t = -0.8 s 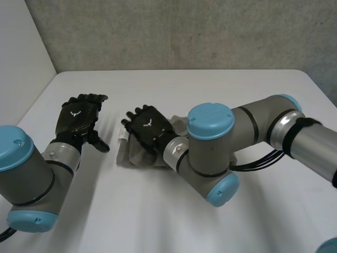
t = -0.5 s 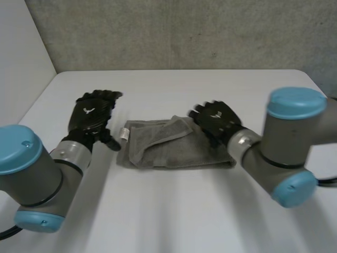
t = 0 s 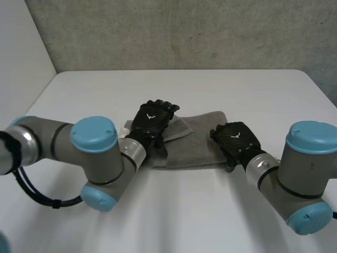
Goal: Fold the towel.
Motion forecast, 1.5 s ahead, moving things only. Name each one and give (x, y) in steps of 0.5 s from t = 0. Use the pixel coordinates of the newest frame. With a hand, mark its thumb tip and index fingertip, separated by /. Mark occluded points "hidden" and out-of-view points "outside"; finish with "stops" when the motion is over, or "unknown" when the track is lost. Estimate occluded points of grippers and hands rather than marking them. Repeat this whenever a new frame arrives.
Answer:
gray towel: (177, 142) (176, 140) (210, 152) (178, 153)
left robot hand: (165, 156)/(178, 108) (134, 148)/(132, 104) (125, 157)/(129, 104) (128, 140)/(127, 84)
right robot hand: (228, 170)/(212, 134) (232, 163)/(221, 141) (276, 160)/(263, 140) (156, 190)/(136, 171)

